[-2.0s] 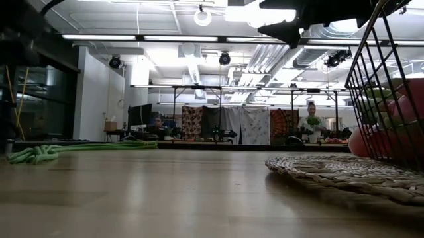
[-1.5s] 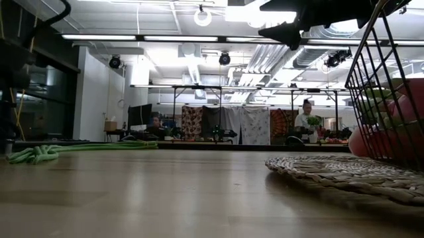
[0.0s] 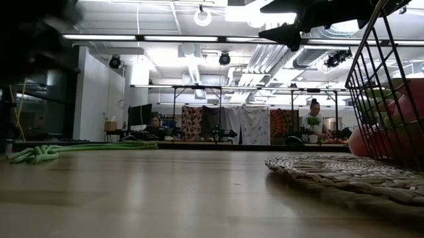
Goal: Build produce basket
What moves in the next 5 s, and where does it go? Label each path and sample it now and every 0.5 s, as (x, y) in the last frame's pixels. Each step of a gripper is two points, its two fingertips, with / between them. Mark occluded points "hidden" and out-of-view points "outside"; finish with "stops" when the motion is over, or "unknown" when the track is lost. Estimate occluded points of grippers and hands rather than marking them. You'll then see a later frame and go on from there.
dark eggplant: (26, 43) (116, 27) (189, 15) (199, 19) (226, 23) (227, 24) (227, 24) (241, 23) (279, 17) hidden hidden
robot's left gripper: (15, 83)/outside outside (191, 18)/(191, 10) (196, 21)/(197, 13) (224, 24)/(226, 16) (225, 23)/(226, 15) (224, 24)/(226, 15) (198, 27)/(200, 9) (159, 0)/outside (158, 1)/outside (157, 3)/outside
robot's right gripper: (260, 12)/(259, 35) (259, 12)/(258, 34) (261, 1)/(257, 27) outside/(251, 22) outside/(217, 15) outside/(217, 8) outside/(217, 3) outside/(223, 2) outside/(268, 1) outside outside

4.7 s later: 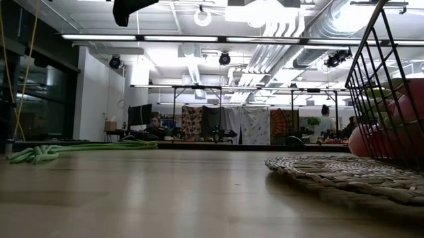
dark eggplant: hidden (401, 3) (410, 6) (413, 9) (410, 19) (405, 43) (399, 67) stops
robot's left gripper: (158, 1)/outside (157, 4)/outside (157, 6)/outside (157, 6)/outside (157, 6)/outside (157, 6)/outside (157, 6)/outside outside stops
robot's right gripper: outside outside outside outside outside/(398, 5) outside/(400, 11) outside outside/(274, 9) outside outside outside

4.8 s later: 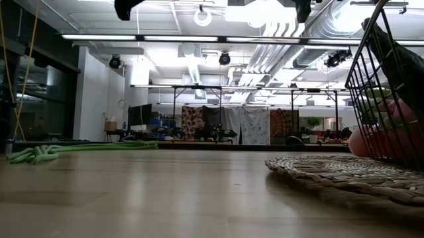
red bell pepper: hidden hidden hidden hidden hidden hidden hidden hidden (37, 36) (110, 23) (182, 10)
robot's left gripper: outside (155, 8)/outside (136, 0)/outside (4, 23)/outside outside outside outside outside (86, 42)/(64, 13) outside (179, 18)/outside
robot's right gripper: outside outside outside (273, 3)/(273, 3) (273, 6)/(273, 6) (275, 10)/(275, 10) (275, 10)/(275, 10) (275, 10)/(275, 10) (275, 10)/(275, 10) (274, 7)/(274, 7) (274, 4)/(274, 4)

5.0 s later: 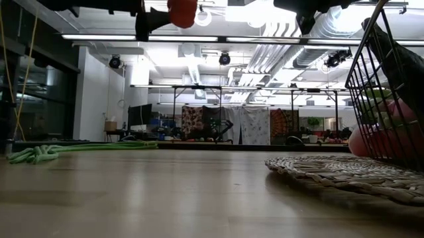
red bell pepper: (182, 10) (187, 6) (191, 2) hidden hidden hidden hidden hidden hidden hidden hidden
robot's left gripper: (179, 18)/outside (180, 15)/outside (182, 14)/outside outside outside outside outside outside outside outside outside
robot's right gripper: (274, 4)/(274, 4) (267, 3)/(265, 14) (250, 3)/(247, 14) outside outside outside outside outside outside outside outside

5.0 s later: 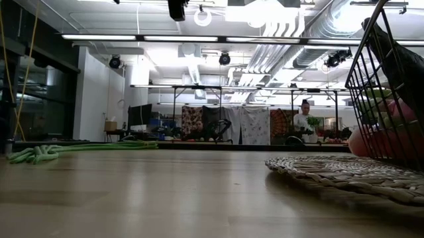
red bell pepper: hidden hidden hidden (347, 1) (407, 42) (422, 55) stops
robot's left gripper: outside outside (178, 7)/outside outside stops

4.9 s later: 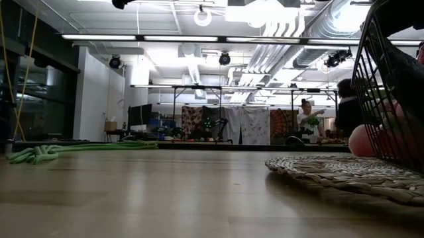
robot's left gripper: outside outside outside outside outside outside outside (76, 26)/outside outside outside outside
robot's right gripper: outside outside outside/(366, 21) outside outside/(314, 19) outside/(290, 13) outside/(289, 11) outside/(291, 13) outside/(293, 19) (286, 2)/(294, 22) (287, 4)/(294, 24)

